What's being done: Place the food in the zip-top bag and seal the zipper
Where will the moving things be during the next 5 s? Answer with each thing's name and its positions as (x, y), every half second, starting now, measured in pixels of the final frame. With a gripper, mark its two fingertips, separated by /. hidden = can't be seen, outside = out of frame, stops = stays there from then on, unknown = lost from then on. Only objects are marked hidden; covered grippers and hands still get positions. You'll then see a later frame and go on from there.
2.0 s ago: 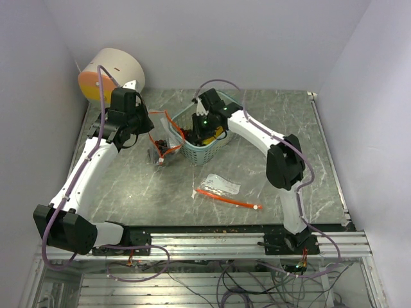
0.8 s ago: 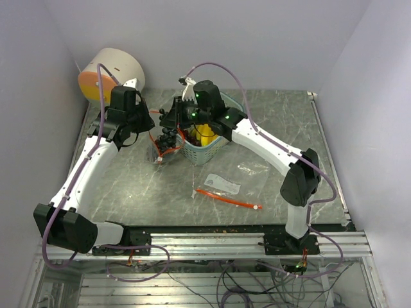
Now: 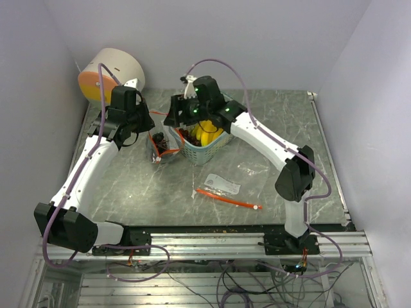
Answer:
red grape bunch: (190, 137) (190, 137) (190, 136) (189, 135) (188, 136) (187, 136) (187, 136) (189, 133) (194, 121) (187, 107) (176, 111)
robot's right gripper: (165, 122)/(178, 120) (188, 127)/(200, 127) (184, 146)/(194, 145) (188, 146)/(189, 146) (188, 115)/(190, 115) (185, 122)/(197, 120) (178, 147)/(190, 145) (188, 150)/(188, 150) (196, 120)/(197, 120) (190, 104)/(191, 104) (180, 101)/(180, 101)

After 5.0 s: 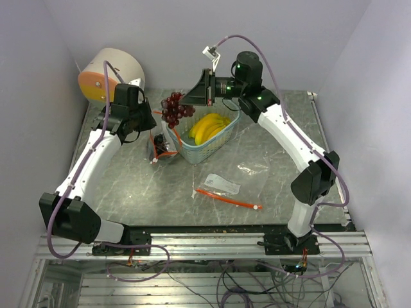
clear zip-top bag with orange zipper: (163, 138) (164, 138) (163, 138) (164, 137) (163, 138) (162, 136) (161, 134) (161, 132) (159, 137) (159, 132) (156, 127)
red grape bunch: (177, 110) (167, 129) (164, 139) (165, 136) (166, 139) (165, 138) (163, 135) (162, 133) (154, 137) (151, 133) (154, 128)
dark purple grape bunch: (158, 150) (158, 150) (156, 150) (156, 151) (154, 152) (153, 149) (151, 147) (151, 146) (165, 152) (169, 150) (166, 148)
robot's left gripper: (156, 123)/(156, 123) (158, 120)/(158, 120) (157, 121)/(157, 121) (157, 121)/(157, 121) (158, 122)/(158, 122) (156, 120)/(156, 120) (154, 113)/(154, 113) (154, 110)/(154, 110) (141, 123)/(162, 120) (141, 121)/(155, 120) (137, 133)/(147, 131)
robot's right gripper: (179, 102)/(179, 102) (169, 127)/(169, 127) (170, 138)/(170, 139) (166, 122)/(166, 122) (159, 132)/(163, 131) (162, 126)/(176, 121) (172, 136)/(182, 132) (177, 139)/(178, 138) (171, 118)/(172, 119) (160, 105)/(161, 106) (161, 103)/(161, 104)

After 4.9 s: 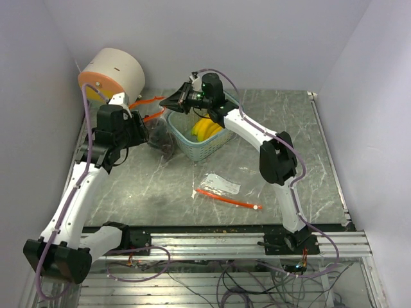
clear zip-top bag with orange zipper: (156, 127) (157, 127) (158, 126) (158, 126) (152, 136) (152, 136) (159, 130) (177, 138) (180, 141) (188, 145) (192, 136)
black grape bunch: (161, 137) (161, 137) (161, 137) (160, 137) (150, 146) (149, 147) (154, 140) (173, 150) (177, 151) (182, 153) (185, 144)
red grape bunch: (154, 128) (155, 128) (155, 128) (155, 128) (150, 134) (154, 133) (161, 126) (181, 136) (185, 137) (193, 142) (198, 136)
dark purple grape bunch: (166, 148) (166, 148) (166, 148) (165, 148) (152, 160) (151, 162) (153, 157) (170, 166) (172, 169) (172, 170) (173, 157)
robot's left gripper: (137, 134)/(149, 131) (136, 127)/(144, 125) (138, 122)/(148, 121) (146, 121)/(146, 121) (140, 119)/(140, 119) (145, 113)/(145, 113) (148, 99)/(148, 99) (174, 106)/(174, 106) (178, 110)/(178, 110) (177, 111)/(177, 111) (170, 101)/(174, 106)
robot's right gripper: (161, 104)/(161, 104) (163, 103)/(163, 104) (164, 104)/(164, 105) (167, 104)/(167, 105) (169, 105)/(172, 111) (170, 101)/(178, 89) (172, 105)/(180, 87) (186, 116)/(188, 86) (177, 122)/(173, 96) (183, 125)/(179, 118) (179, 109)/(179, 108)

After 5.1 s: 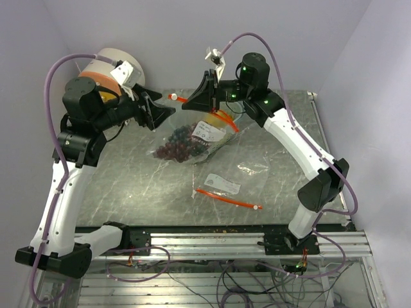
clear zip-top bag with orange zipper: (193, 132) (193, 133) (196, 135) (194, 139) (191, 142) (188, 146) (188, 146) (188, 145) (181, 143) (180, 139) (174, 136)
black grape bunch: (186, 140) (187, 140) (191, 143) (187, 146) (184, 149) (180, 152) (180, 152) (180, 151) (173, 151) (175, 147) (168, 145)
red grape bunch: (199, 133) (200, 131) (204, 134) (200, 138) (196, 142) (193, 146) (193, 146) (193, 146) (185, 146) (186, 142) (180, 142)
dark purple grape bunch: (173, 151) (174, 154) (176, 158) (173, 160) (169, 163) (166, 165) (166, 164) (165, 163) (158, 165) (158, 159) (152, 154)
robot's left gripper: (163, 96)/(175, 109) (168, 103)/(180, 118) (181, 105)/(183, 111) (184, 110)/(184, 110) (184, 123)/(184, 123) (183, 125)/(183, 125) (183, 125)/(183, 125) (183, 125)/(183, 125) (180, 119)/(180, 119) (173, 113)/(173, 113) (164, 110)/(164, 110)
robot's right gripper: (182, 107)/(182, 106) (185, 108)/(185, 107) (187, 110)/(186, 109) (187, 109)/(186, 108) (187, 112)/(185, 103) (186, 116)/(184, 106) (179, 115)/(179, 111) (179, 116)/(179, 115) (185, 113)/(185, 112) (200, 119)/(201, 118) (207, 131)/(207, 130)

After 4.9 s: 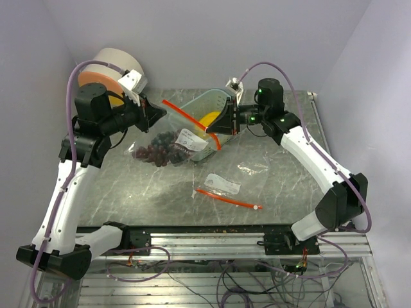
clear zip-top bag with orange zipper: (175, 137) (169, 134) (166, 133) (153, 131) (124, 140) (130, 151) stops
clear zip-top bag with orange zipper: (234, 179) (234, 179) (234, 179) (234, 179) (234, 179) (234, 179) (234, 179) (234, 179) (232, 170) (232, 159) (223, 138)
black grape bunch: (169, 145) (163, 142) (160, 142) (147, 139) (124, 142) (126, 160) stops
red grape bunch: (180, 142) (175, 141) (172, 141) (158, 130) (126, 130) (124, 143) stops
dark purple grape bunch: (152, 155) (146, 152) (143, 151) (139, 156) (122, 157) (132, 170) stops
robot's left gripper: (165, 110)/(165, 110) (156, 107)/(156, 107) (152, 106)/(152, 106) (145, 103)/(145, 103) (109, 106)/(109, 106) (120, 107)/(142, 102) (129, 105)/(151, 102) (126, 105)/(149, 102) (125, 105)/(147, 103) (146, 101)/(158, 102) (176, 120)/(180, 122)
robot's right gripper: (207, 130)/(207, 129) (209, 134)/(209, 133) (210, 135)/(210, 134) (207, 124)/(217, 114) (220, 126)/(240, 124) (211, 180)/(232, 172) (212, 197)/(233, 185) (220, 198)/(237, 182) (228, 188)/(229, 187) (214, 148)/(215, 147) (212, 132)/(213, 132)

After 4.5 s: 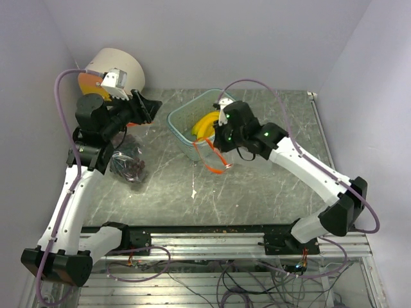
clear zip-top bag with orange zipper: (232, 156) (223, 137) (213, 117) (209, 114) (204, 109) (171, 95) (132, 82) (128, 83) (132, 89) (135, 92) (138, 96)
light blue plastic basket: (205, 124) (205, 124) (205, 124) (205, 124) (205, 124) (205, 124) (205, 124) (205, 125) (222, 137) stops
yellow banana bunch: (212, 126) (212, 126) (212, 126) (212, 126) (212, 126) (212, 126) (212, 126) (212, 128) (225, 141) stops
robot's left gripper: (150, 100)/(162, 102) (176, 120)/(180, 122) (180, 107)/(185, 108) (187, 108)/(192, 106) (188, 102)/(188, 102) (150, 85)/(150, 85) (119, 76)/(119, 76) (118, 79)/(118, 79) (121, 85)/(121, 85) (127, 87)/(127, 87) (132, 88)/(132, 88)
robot's right gripper: (214, 145)/(215, 145) (212, 129)/(213, 128) (206, 103)/(207, 102) (202, 102)/(203, 102) (212, 98)/(213, 98) (203, 95)/(214, 94) (196, 90)/(213, 88) (204, 128)/(221, 124) (216, 149)/(232, 144) (221, 137)/(240, 129) (226, 141)/(241, 133)

